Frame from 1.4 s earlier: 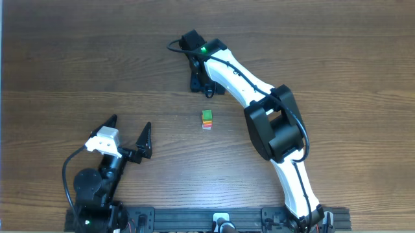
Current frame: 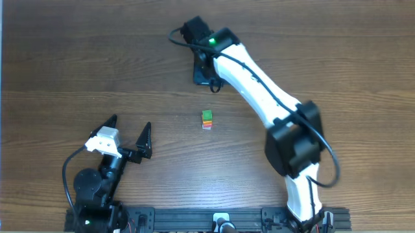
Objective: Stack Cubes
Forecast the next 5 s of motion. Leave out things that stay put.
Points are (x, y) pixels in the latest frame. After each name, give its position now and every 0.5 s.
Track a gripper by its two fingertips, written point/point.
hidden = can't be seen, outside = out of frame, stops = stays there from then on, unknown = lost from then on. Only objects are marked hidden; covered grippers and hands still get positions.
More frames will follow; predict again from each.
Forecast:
robot's right gripper: (211, 80)/(213, 80) (212, 98)/(214, 98) (207, 111)/(209, 111) (204, 114)/(206, 114) (204, 114)/(206, 114) (205, 113)/(207, 113) (204, 113)/(206, 112) (204, 112)/(206, 112) (205, 113)/(207, 113) (197, 115)/(217, 113) (194, 89)/(225, 87)

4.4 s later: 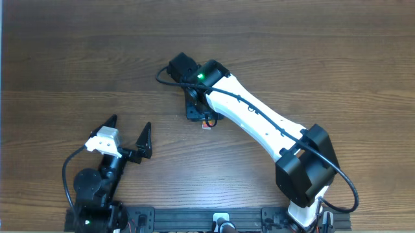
robot's right gripper: (200, 114)/(213, 113) (188, 100)/(219, 98) (247, 63)/(278, 64) (312, 69)/(347, 77) (300, 112)/(338, 113) (280, 124)/(315, 119) (280, 118)/(316, 112) stops

